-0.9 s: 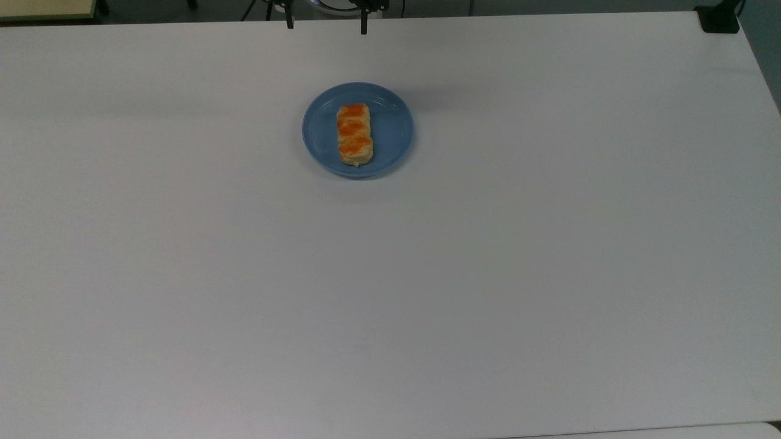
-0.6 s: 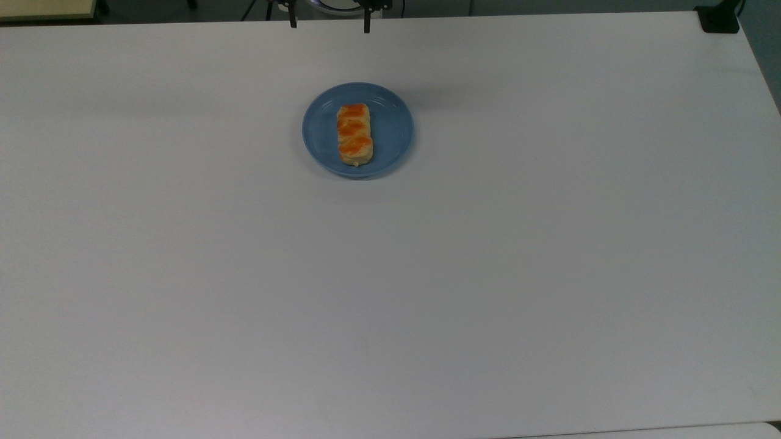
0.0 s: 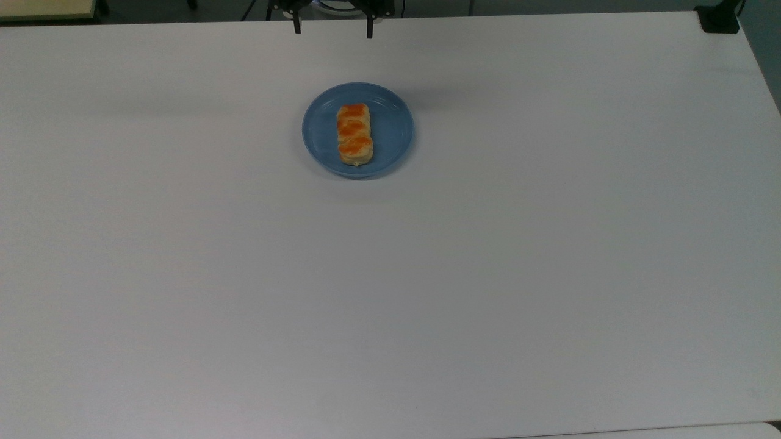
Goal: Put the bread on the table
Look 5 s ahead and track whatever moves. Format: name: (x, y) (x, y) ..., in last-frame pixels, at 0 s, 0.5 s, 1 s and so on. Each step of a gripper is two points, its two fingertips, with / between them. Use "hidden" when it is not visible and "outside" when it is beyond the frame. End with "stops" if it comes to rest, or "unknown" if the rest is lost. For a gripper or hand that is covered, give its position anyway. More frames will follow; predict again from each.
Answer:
golden braided bread: (355, 134) (355, 134) (355, 134) (352, 135) (350, 135) (352, 170) (348, 220) (349, 233) stops
black two-finger robot gripper: (298, 33)/(370, 38) (312, 88)/(373, 91) (321, 130)/(375, 131) (332, 134)/(367, 134) (334, 135)/(364, 135) (335, 170)/(368, 170) (332, 221)/(363, 220) (332, 235)/(364, 234) (320, 235)/(376, 235) (306, 192)/(374, 197) (288, 62)/(365, 71)

